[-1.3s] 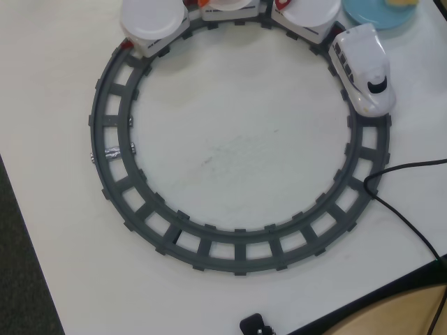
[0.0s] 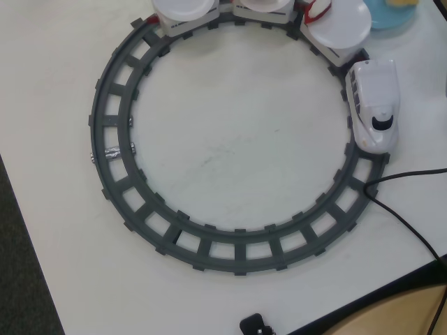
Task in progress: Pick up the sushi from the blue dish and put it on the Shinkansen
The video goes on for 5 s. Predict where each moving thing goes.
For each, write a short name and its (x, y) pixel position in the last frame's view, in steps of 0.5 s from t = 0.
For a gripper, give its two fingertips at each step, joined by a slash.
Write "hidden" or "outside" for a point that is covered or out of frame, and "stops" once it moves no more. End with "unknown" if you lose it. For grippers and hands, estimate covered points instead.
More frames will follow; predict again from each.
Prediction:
yellow sushi piece: (401, 1) (401, 1) (401, 1) (401, 1) (401, 1) (401, 1) (401, 1) (397, 2) (384, 10) (380, 12) (379, 13)
white toy Shinkansen locomotive: (374, 105) (376, 119) (376, 132) (374, 145) (371, 157) (365, 170) (358, 183) (350, 194) (342, 205) (332, 215) (321, 224)
white train car with plate: (337, 28) (347, 37) (355, 47) (362, 58) (369, 69) (374, 82) (378, 95) (380, 109) (381, 123) (379, 138) (376, 150)
white train car with plate: (264, 3) (276, 4) (289, 5) (301, 9) (313, 12) (325, 20) (336, 28) (346, 36) (355, 46) (362, 57) (368, 68)
white train car with plate: (186, 6) (199, 4) (211, 2) (224, 2) (236, 1) (250, 1) (263, 2) (276, 3) (289, 5) (301, 8) (313, 13)
orange shrimp sushi: hidden (275, 0) (283, 0) (293, 3) (303, 6) (314, 13) (325, 21) (334, 30) (343, 38) (350, 48) (356, 59)
red and white sushi: (318, 8) (330, 15) (340, 24) (348, 34) (356, 44) (362, 56) (368, 68) (373, 81) (375, 94) (377, 107) (377, 120)
white robot gripper: outside outside outside outside outside outside outside (387, 12)/(405, 16) (386, 6)/(399, 15) (393, 1)/(408, 8) (378, 8)/(394, 13)

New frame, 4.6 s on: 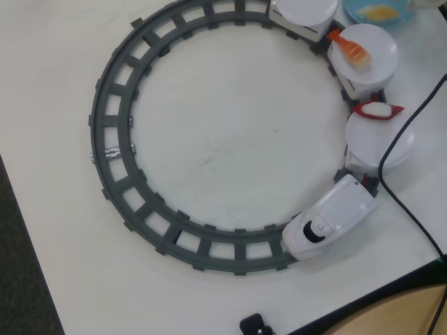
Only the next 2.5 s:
white toy Shinkansen locomotive: (330, 217) (318, 225) (306, 233) (292, 238) (278, 242) (263, 246)
white train car with plate: (379, 140) (375, 153) (371, 165) (364, 177) (357, 188) (349, 199)
white train car with plate: (364, 59) (370, 71) (375, 83) (378, 96) (379, 108) (380, 121)
white train car with plate: (304, 9) (315, 14) (326, 20) (336, 28) (344, 37) (353, 46)
orange shrimp sushi: (351, 50) (357, 61) (362, 72) (365, 83) (367, 95) (369, 106)
red and white sushi: (377, 110) (377, 123) (375, 136) (371, 149) (366, 161) (361, 173)
white robot gripper: (395, 0)/(411, 6) (373, 10)/(390, 15) (360, 17)/(377, 21) outside outside (355, 47)/(370, 53)

